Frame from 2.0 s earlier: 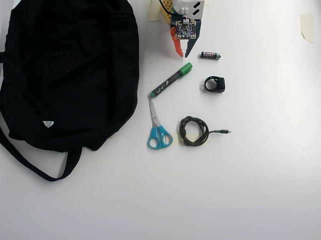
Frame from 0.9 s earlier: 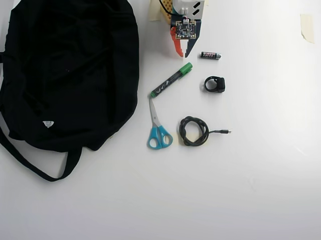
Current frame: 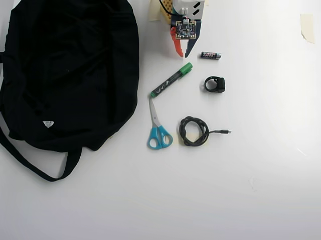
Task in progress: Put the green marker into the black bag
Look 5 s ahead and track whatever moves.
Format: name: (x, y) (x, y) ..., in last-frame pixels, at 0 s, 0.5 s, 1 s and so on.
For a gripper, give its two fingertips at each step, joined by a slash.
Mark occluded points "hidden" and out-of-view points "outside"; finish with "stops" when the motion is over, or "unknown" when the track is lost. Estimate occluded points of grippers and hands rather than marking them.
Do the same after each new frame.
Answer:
gripper: (187, 58)/(187, 59) (187, 58)/(187, 59) (188, 62)/(188, 62) (192, 67)/(192, 67) (199, 60)/(199, 60) (196, 84)/(196, 84) (195, 112)/(195, 112) (195, 128)/(195, 128) (196, 128)/(196, 128) (200, 114)/(199, 114) (193, 86)/(193, 86)

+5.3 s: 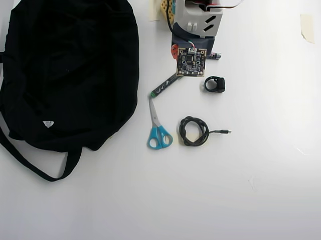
gripper: (192, 77)/(192, 77) (192, 76)/(192, 76) (191, 73)/(191, 73) (190, 68)/(190, 68) (190, 73)/(189, 73) (186, 77)/(179, 79) (184, 83)/(171, 85) (184, 87)/(172, 89) (184, 89)/(172, 92) (184, 93)/(172, 95) (183, 90)/(173, 92)

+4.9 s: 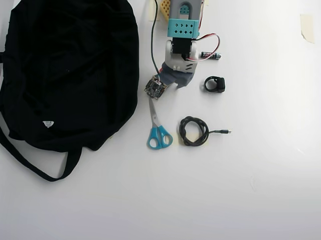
green marker: (172, 80) (175, 83) (175, 83) (175, 83) hidden hidden hidden hidden (131, 62) (105, 52) (69, 40)
gripper: (184, 90)/(172, 92) (183, 90)/(179, 90) (183, 89)/(180, 90) (183, 89)/(180, 90) (184, 86)/(181, 86) (184, 84)/(181, 85) (184, 82)/(181, 84) (179, 80)/(176, 81) (155, 77)/(152, 78) (106, 64)/(102, 63) (84, 64)/(76, 60)

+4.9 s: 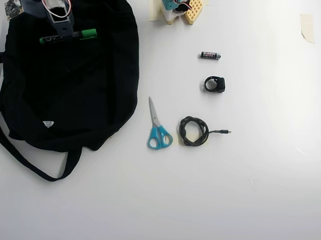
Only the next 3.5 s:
green marker: (69, 37) (72, 50) stops
gripper: (84, 64)/(81, 62) (113, 74)/(99, 70) (178, 70)/(178, 70) (186, 52)/(186, 52) (186, 61)/(186, 61) (185, 58)/(185, 58) stops

